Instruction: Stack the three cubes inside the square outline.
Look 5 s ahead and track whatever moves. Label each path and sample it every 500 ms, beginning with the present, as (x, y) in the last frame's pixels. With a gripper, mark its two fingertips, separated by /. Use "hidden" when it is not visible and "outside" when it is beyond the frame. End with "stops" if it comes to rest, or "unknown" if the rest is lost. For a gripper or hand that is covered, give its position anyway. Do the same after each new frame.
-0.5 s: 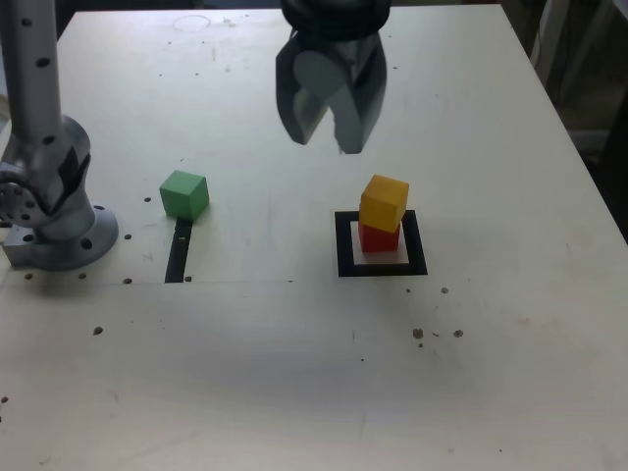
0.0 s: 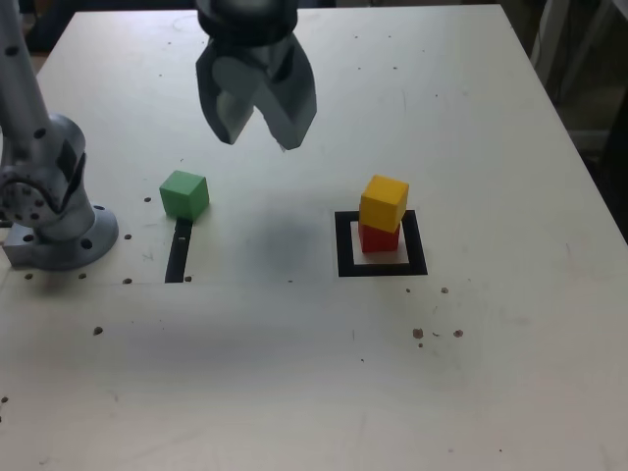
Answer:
green cube: (185, 195) (185, 195) (185, 195) (185, 195) (185, 195) (185, 195) (181, 195) (177, 194) (206, 157) (235, 121) (297, 94)
gripper: (325, 156)/(240, 130) (266, 164)/(189, 132) (233, 193)/(160, 158) (221, 207)/(153, 172) (228, 214)/(162, 183) (212, 227)/(151, 199) (200, 217)/(160, 199) (187, 207)/(165, 198) (193, 200)/(177, 194) (225, 138)/(207, 131) (319, 102)/(299, 97)

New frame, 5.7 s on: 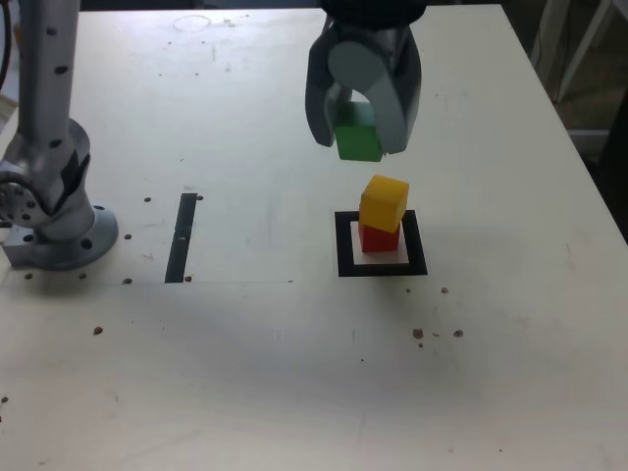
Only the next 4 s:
green cube: (358, 132) (369, 153) (378, 163) (381, 169) (383, 174) stops
gripper: (367, 142)/(346, 136) (381, 164)/(357, 155) (387, 178)/(364, 169) (400, 189)/(369, 175) (437, 203)/(366, 170) (442, 203)/(358, 164) (421, 120)/(323, 93) (279, 144)/(188, 109) (220, 200)/(133, 166)

